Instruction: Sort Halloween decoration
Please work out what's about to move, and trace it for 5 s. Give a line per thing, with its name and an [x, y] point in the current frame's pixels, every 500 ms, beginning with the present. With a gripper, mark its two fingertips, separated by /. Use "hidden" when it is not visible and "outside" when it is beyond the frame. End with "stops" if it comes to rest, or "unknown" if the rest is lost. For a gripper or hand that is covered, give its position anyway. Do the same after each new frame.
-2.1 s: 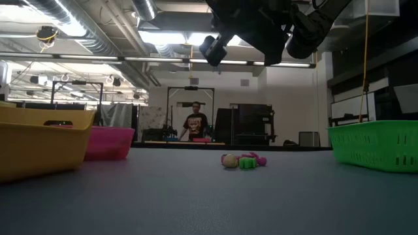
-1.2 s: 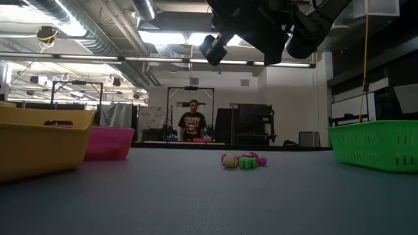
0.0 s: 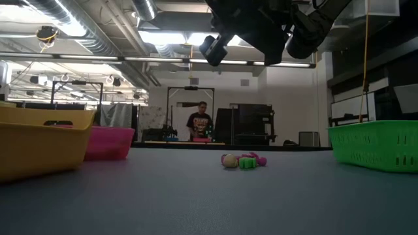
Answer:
pink toy figure: [254, 159] [254, 159] [254, 159] [254, 159] [254, 159] [254, 159] [254, 159] [254, 159] [261, 160] stops
robot's left gripper: outside outside [107, 45]/[104, 43] [53, 73]/[49, 73] [35, 95]/[30, 97] [42, 103]/[38, 107] [83, 107]/[83, 106] [93, 105]/[95, 102] [95, 104]/[97, 101] [101, 102]/[104, 99] [102, 102]/[105, 98]
robot's right gripper: outside outside/[194, 10] [206, 54]/[201, 77] [199, 74]/[197, 93] [199, 74]/[197, 93] [206, 85]/[203, 103] [237, 110]/[229, 125] [254, 145]/[237, 146] [265, 157]/[249, 153] [265, 152]/[253, 147] [268, 153]/[261, 152]

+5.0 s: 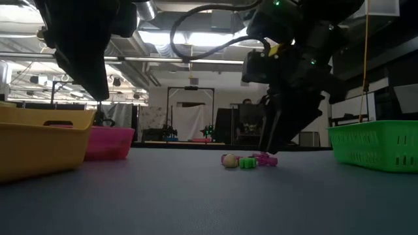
pink toy figure: [264, 160] [261, 161] [251, 161] [250, 161] [249, 161] [248, 161] [248, 161] [248, 161] [237, 152] [208, 118] [175, 75]
robot's left gripper: [102, 102]/[105, 98] [103, 102]/[106, 98] [103, 102]/[106, 98] [103, 102]/[106, 98] [103, 102]/[106, 98] [103, 102]/[106, 98] [103, 102]/[106, 98] [103, 102]/[106, 98] [105, 101]/[108, 97] [153, 75]/[157, 65] [163, 68]/[164, 58]
robot's right gripper: [268, 153]/[261, 152] [267, 167]/[263, 165] [264, 166]/[264, 166] [263, 166]/[260, 165] [264, 166]/[252, 161] [259, 162]/[247, 158] [260, 163]/[251, 160] [262, 165]/[256, 163] [253, 160]/[251, 159] [214, 128]/[213, 128] [182, 82]/[181, 82]

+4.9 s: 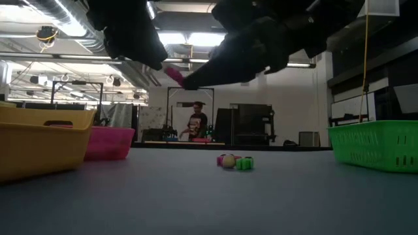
pink toy figure: [175, 76] [173, 69] [172, 67] [172, 68] [171, 68] [163, 71] hidden hidden hidden hidden hidden
robot's left gripper: [162, 68]/[164, 58] [166, 67]/[168, 59] [166, 66]/[168, 60] [167, 64]/[167, 63] [167, 64]/[167, 63] [163, 64]/[163, 64] [71, 32]/[71, 31] outside outside outside outside
robot's right gripper: [184, 86]/[183, 86] [179, 77]/[179, 77] [178, 75]/[178, 76] [178, 75]/[178, 76] [178, 75]/[178, 76] [180, 76]/[178, 79] [198, 105]/[193, 106] [199, 107]/[194, 108] [199, 108]/[194, 108] [217, 133]/[212, 131] [233, 148]/[231, 147]

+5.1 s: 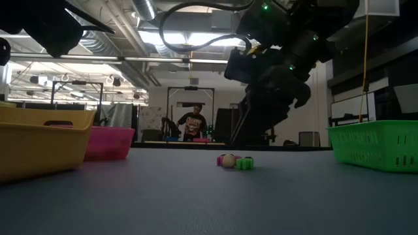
pink toy figure: [233, 160] [233, 160] [233, 160] [229, 158] [226, 156] [223, 156] [219, 155] [203, 134] [182, 102] [174, 86] [175, 82]
magenta toy spider: [225, 161] [225, 161] [225, 161] [221, 161] [218, 161] [217, 161] stops
yellow plastic basket: [44, 144] [44, 144] [44, 144] [44, 144] [44, 144] [44, 144] [44, 144] [53, 144] [56, 145] stops
robot's left gripper: outside outside outside outside outside outside outside [17, 92]/[16, 79] [81, 75]/[85, 59] [155, 67]/[158, 54] [167, 69]/[169, 57]
robot's right gripper: [233, 148]/[231, 148] [233, 147]/[231, 148] [233, 147]/[232, 146] [232, 152]/[231, 149] [226, 166]/[225, 163] [227, 166]/[226, 164] [221, 163]/[221, 162] [200, 136]/[200, 137] [177, 104]/[177, 105] [175, 88]/[175, 89] [175, 87]/[175, 89]

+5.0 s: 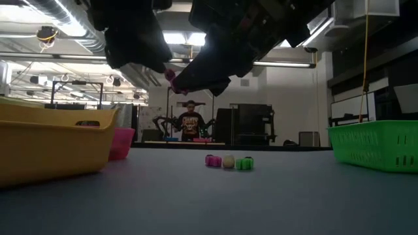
pink toy figure: [175, 82] [175, 76] [175, 76] [176, 78] [176, 78] [111, 59] hidden hidden hidden hidden hidden
robot's left gripper: [167, 69]/[169, 57] [170, 74]/[171, 63] [169, 73]/[170, 64] [169, 69]/[169, 68] [169, 70]/[169, 68] [112, 54]/[111, 50] outside outside outside outside outside
robot's right gripper: [175, 87]/[175, 89] [172, 75]/[171, 77] [171, 75]/[171, 77] [172, 75]/[171, 77] [173, 72]/[170, 80] [185, 85]/[180, 97] [195, 98]/[190, 108] [224, 124]/[215, 131] [255, 152]/[241, 151] [255, 152]/[239, 151] [254, 176]/[238, 172]

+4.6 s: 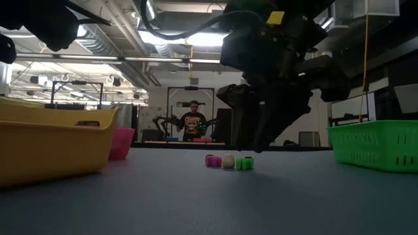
green toy spider: [245, 164] [245, 164] [243, 164] [222, 148] [158, 81] [121, 57] [109, 76] [107, 80] hidden hidden hidden
robot's left gripper: outside outside outside outside outside outside [90, 54]/[90, 42] [127, 30]/[130, 20] [136, 35]/[140, 26] stops
robot's right gripper: [254, 152]/[238, 150] [254, 177]/[239, 174] [251, 177]/[242, 175] [238, 156]/[234, 156] [159, 82]/[157, 82] [128, 65]/[128, 65] [113, 83]/[114, 82] [113, 89]/[115, 86] [115, 94]/[118, 89] [152, 104]/[150, 100] [227, 119]/[216, 129]

